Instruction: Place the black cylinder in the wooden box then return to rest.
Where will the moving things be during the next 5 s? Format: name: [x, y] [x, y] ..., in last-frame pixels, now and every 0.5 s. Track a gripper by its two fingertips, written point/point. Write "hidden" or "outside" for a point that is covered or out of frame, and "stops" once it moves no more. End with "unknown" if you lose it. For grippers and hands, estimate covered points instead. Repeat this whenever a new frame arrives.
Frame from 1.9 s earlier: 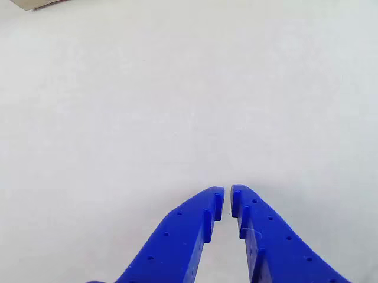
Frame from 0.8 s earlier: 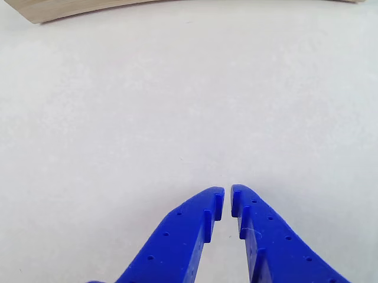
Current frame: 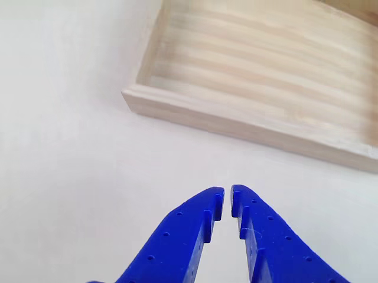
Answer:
black cylinder: hidden [152, 8] [147, 65] [150, 106] [154, 132] [153, 151] [149, 160] [158, 172] [176, 182] [172, 191] [155, 199]
blue gripper: [222, 189]/[234, 186] [173, 183]/[234, 186] [125, 182]/[234, 186] [113, 183]/[234, 186] [107, 183]/[234, 186] [94, 184]/[234, 186] [92, 184]/[234, 186] [92, 184]/[234, 186] [92, 184]/[234, 186] [93, 184]/[234, 186] [96, 184]/[234, 186]

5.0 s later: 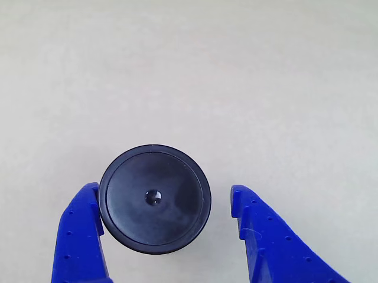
black cylinder: [155, 199] [170, 197] [184, 195] stops
blue gripper: [96, 184]/[234, 186] [112, 183]/[234, 186] [128, 182]/[234, 186] stops

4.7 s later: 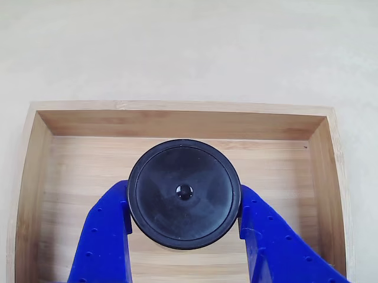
black cylinder: [184, 195] [184, 195] [184, 195] [183, 204] [181, 213] [180, 222] [187, 194] [206, 118] [219, 52] hidden hidden
blue gripper: [128, 182]/[234, 186] [128, 182]/[234, 186] [128, 182]/[234, 186] [115, 183]/[234, 186] [103, 183]/[234, 186] [95, 183]/[234, 186] [118, 182]/[234, 186] [175, 184]/[234, 186] [221, 188]/[234, 186] stops

